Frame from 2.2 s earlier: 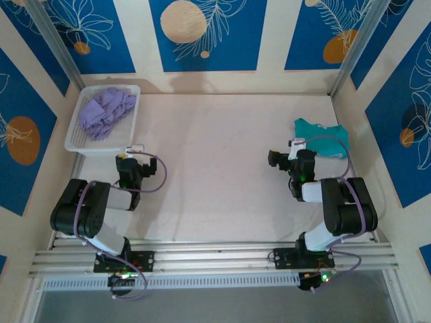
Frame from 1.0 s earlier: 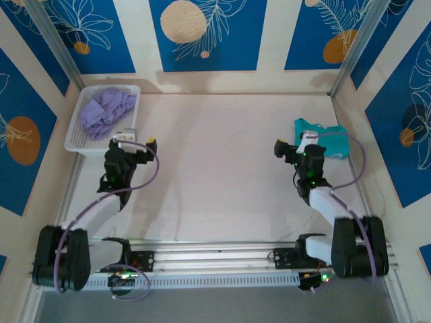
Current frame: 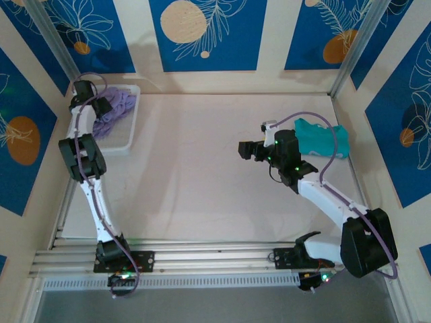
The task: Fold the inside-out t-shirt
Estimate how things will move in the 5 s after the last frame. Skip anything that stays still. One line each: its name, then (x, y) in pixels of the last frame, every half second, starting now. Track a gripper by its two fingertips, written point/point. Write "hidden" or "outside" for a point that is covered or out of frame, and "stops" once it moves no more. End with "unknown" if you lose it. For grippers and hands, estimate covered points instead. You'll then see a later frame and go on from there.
purple t-shirt: (108, 112) (108, 87) (126, 83) (199, 150) (207, 152) (219, 159) (231, 166) (234, 167) (234, 131) (233, 129) (225, 140)
robot's left gripper: (93, 116)/(106, 108) (90, 87)/(91, 86) (127, 58)/(129, 58) (208, 126)/(209, 126) (214, 131)/(215, 131) (238, 142)/(245, 144) (165, 160)/(184, 159) (180, 166)/(181, 165) (165, 110)/(165, 110) (108, 96)/(108, 96) (117, 104)/(117, 104)
robot's right gripper: (242, 142)/(262, 139) (246, 141)/(268, 138) (270, 122)/(291, 125) (272, 128)/(287, 133) (283, 141)/(299, 145) (276, 128)/(291, 133) (248, 156)/(265, 156) (246, 164)/(248, 164) (282, 105)/(283, 105) (316, 88)/(317, 88) (287, 103)/(287, 103)

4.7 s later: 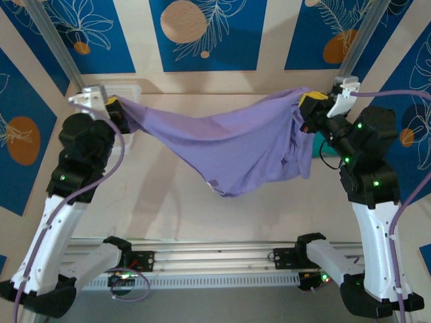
purple t-shirt: (232, 140) (221, 140) (218, 149) (217, 153) (217, 153) (217, 153) (214, 145) (212, 135) (214, 132) (216, 129) (217, 138)
robot's left gripper: (114, 99)/(114, 99) (110, 94)/(110, 94) (142, 73)/(159, 72) (164, 171)/(183, 172) (182, 188)/(185, 188) (180, 189)/(180, 189) (159, 146)/(160, 146) (121, 99)/(121, 99) (124, 34)/(124, 34) (119, 65)/(119, 65) (171, 188)/(174, 187)
robot's right gripper: (305, 93)/(306, 92) (284, 106)/(285, 105) (254, 104)/(260, 105) (259, 153)/(272, 156) (273, 171)/(286, 175) (274, 173)/(276, 174) (288, 121)/(289, 121) (328, 99)/(329, 99) (304, 42)/(304, 43) (313, 47)/(314, 47) (276, 158)/(276, 158)

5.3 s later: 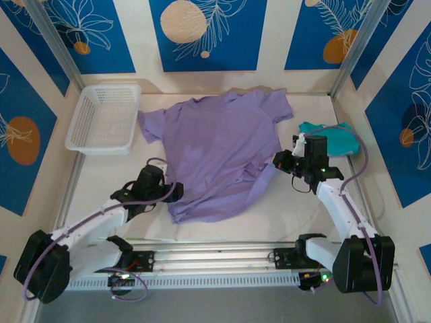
purple t-shirt: (217, 152) (217, 152) (217, 152) (219, 152) (220, 152) (221, 158) (219, 160) (217, 159) (220, 152) (216, 161) (216, 163)
robot's left gripper: (164, 187)/(180, 188) (217, 171)/(229, 181) (231, 176)/(232, 178) (232, 163)/(232, 163) (229, 153)/(229, 153) (230, 148)/(230, 148) (239, 133)/(239, 133) (244, 119)/(244, 119) (228, 104)/(228, 104) (163, 115)/(163, 115) (152, 129)/(152, 129)
robot's right gripper: (274, 158)/(275, 158) (278, 160)/(278, 160) (280, 160)/(281, 160) (281, 155)/(293, 158) (225, 196)/(232, 189) (222, 180)/(231, 173) (218, 161)/(229, 155) (220, 157)/(237, 152) (229, 155)/(229, 155) (227, 145)/(228, 145) (238, 122)/(239, 122)

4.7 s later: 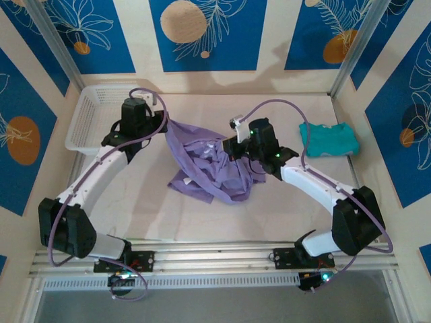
purple t-shirt: (214, 164) (218, 162) (215, 158) (212, 154) (214, 157) (220, 164) (217, 164) (212, 164) (207, 163) (204, 164) (208, 160)
robot's left gripper: (164, 115)/(164, 115) (155, 139)/(167, 136) (207, 146)/(220, 149) (198, 134)/(198, 134) (169, 157)/(179, 156) (195, 153)/(206, 157) (198, 147)/(198, 148) (163, 94)/(164, 94) (177, 108)/(177, 108) (203, 124)/(203, 124) (199, 121)/(199, 121)
robot's right gripper: (223, 141)/(224, 141) (236, 125)/(237, 125) (235, 130)/(236, 129) (250, 114)/(251, 114) (249, 149)/(249, 149) (250, 151)/(251, 151) (256, 151)/(256, 151) (280, 121)/(281, 121) (262, 158)/(266, 158) (212, 151)/(222, 142) (221, 135)/(221, 134)

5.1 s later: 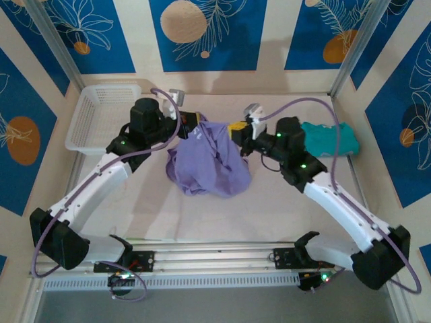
purple t-shirt: (209, 159) (209, 146) (205, 149) (206, 155) (206, 156) (209, 159) (219, 167) stops
robot's left gripper: (198, 115)/(198, 115) (200, 84)/(200, 84) (208, 110)/(208, 110) (208, 124)/(208, 124) (208, 126)/(208, 126) (205, 124)/(205, 124) (207, 119)/(207, 119) (209, 121)/(209, 121) (206, 120)/(206, 120) stops
robot's right gripper: (229, 127)/(229, 127) (252, 99)/(252, 99) (222, 133)/(231, 127) (216, 158)/(223, 152) (214, 151)/(220, 146) (232, 135)/(232, 135) (240, 121)/(241, 121) (222, 147)/(224, 145) (224, 160)/(229, 154) (220, 148)/(226, 141) (223, 145)/(223, 145)

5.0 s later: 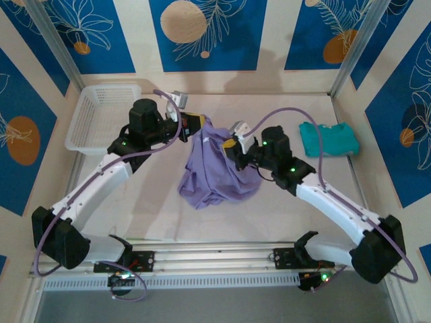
robot's left gripper: (203, 118)/(203, 118) (199, 110)/(205, 111) (201, 139)/(213, 146) (224, 140)/(224, 140) (221, 127)/(221, 127) (220, 128)/(220, 128) (200, 134)/(200, 134) (187, 144)/(198, 149) (211, 145)/(216, 150) (220, 146)/(222, 148) (219, 144)/(219, 144)
robot's right gripper: (223, 145)/(224, 144) (239, 123)/(239, 122) (237, 121)/(237, 121) (240, 117)/(241, 117) (249, 115)/(256, 114) (228, 156)/(238, 149) (240, 129)/(240, 129) (224, 130)/(225, 130) (224, 130)/(224, 130) (224, 130)/(224, 130) (227, 125)/(228, 125)

